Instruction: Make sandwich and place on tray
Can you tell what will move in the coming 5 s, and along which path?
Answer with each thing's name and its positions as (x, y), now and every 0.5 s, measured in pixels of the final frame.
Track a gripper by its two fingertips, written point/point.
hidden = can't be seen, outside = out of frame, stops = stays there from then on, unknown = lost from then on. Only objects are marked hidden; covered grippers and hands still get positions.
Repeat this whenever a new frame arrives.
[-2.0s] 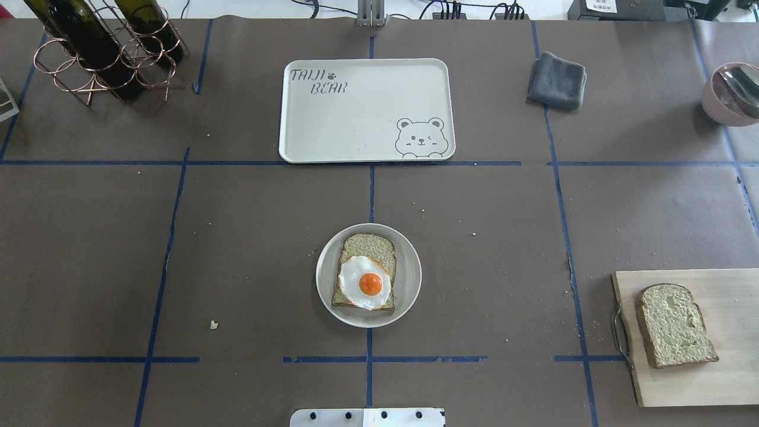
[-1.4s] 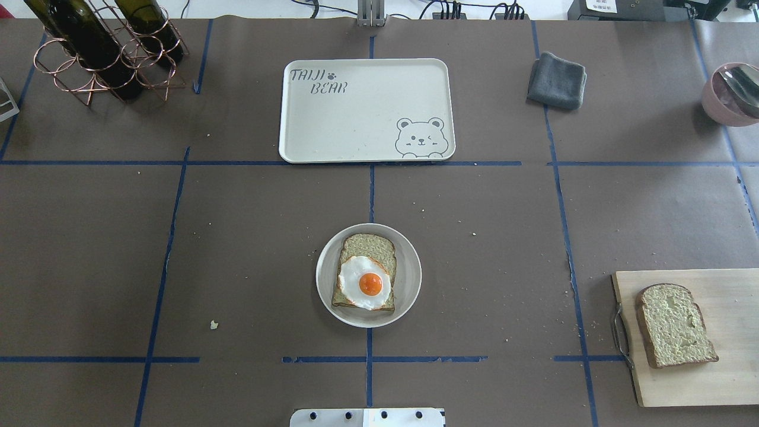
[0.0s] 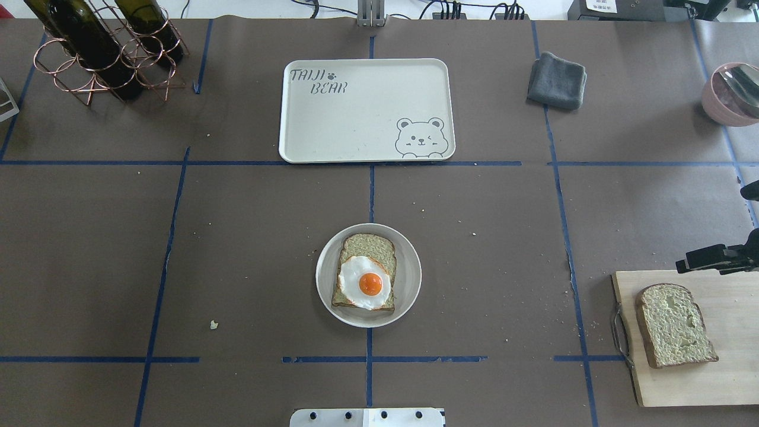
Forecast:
plain bread slice: (675, 326) (675, 326) (675, 326) (675, 326) (675, 326) (675, 326) (671, 323) (652, 310) (623, 290) (489, 257) (364, 232)
robot's right gripper: (679, 256)/(719, 257) (675, 291)/(710, 295) (682, 303)/(714, 308) (696, 315)/(723, 319) (688, 317)/(714, 321) (684, 318)/(707, 321) (689, 319)/(694, 319) (684, 314)/(688, 314) (656, 294)/(658, 294) (514, 237)/(516, 238) (394, 228)/(398, 229)

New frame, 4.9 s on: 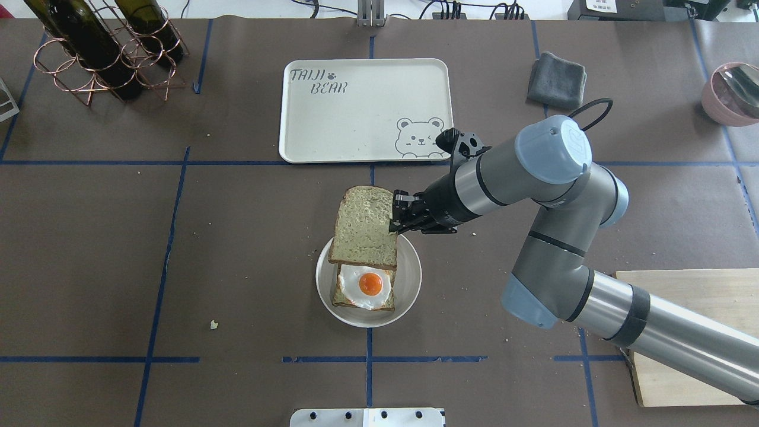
plain bread slice: (365, 228) (358, 251) (362, 266) (366, 272) stops
robot's left gripper: outside outside outside outside outside outside outside outside outside (33, 184)/(63, 188) (211, 232)/(241, 225)
robot's right gripper: (405, 227)/(409, 229) (384, 242)/(387, 243) (385, 264)/(388, 265) (394, 272)/(397, 273) (393, 275)/(396, 276) (391, 275)/(394, 276) (392, 274)/(395, 275) (393, 273)/(396, 274) (383, 267)/(405, 274) (400, 235)/(440, 250) (472, 212)/(512, 232)

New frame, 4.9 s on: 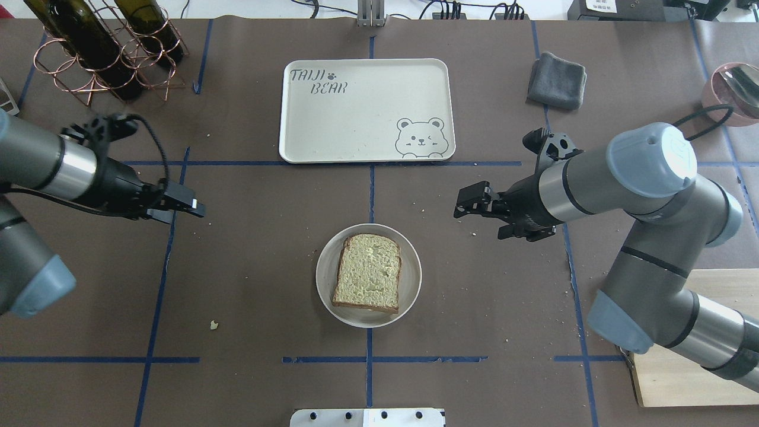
plain bread slice: (368, 273) (368, 273) (369, 273) (370, 273) (371, 273) (372, 225) (373, 164) (374, 118) (376, 109) stops
round white plate: (369, 275) (369, 275) (370, 275) (371, 275) (372, 275) (371, 229) (370, 171) (369, 126) (371, 117) stops
robot's left gripper: (184, 222)/(213, 215) (282, 265)/(310, 258) (314, 283)/(331, 279) (325, 283)/(333, 281) (330, 277)/(334, 276) (334, 260)/(336, 259) (339, 189)/(341, 187) (341, 147)/(342, 145) (345, 141)/(346, 140) (345, 140)/(347, 138) (343, 141)/(348, 134)
robot's right gripper: (459, 214)/(499, 233) (496, 208)/(536, 228) (499, 207)/(538, 227) (501, 208)/(540, 227) (501, 207)/(541, 227) (502, 207)/(541, 227) (516, 210)/(556, 231) (526, 214)/(566, 235) stops

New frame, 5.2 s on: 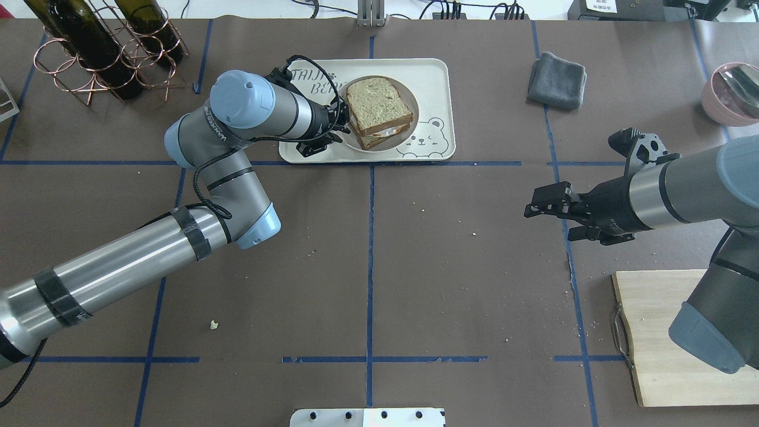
robot's left gripper: (342, 139)/(348, 131) (288, 148)/(297, 142) (143, 158)/(157, 156) outside outside outside outside outside outside outside outside
robot's right gripper: (525, 214)/(565, 235) (551, 197)/(593, 218) (643, 181)/(690, 190) (754, 176)/outside outside outside stops

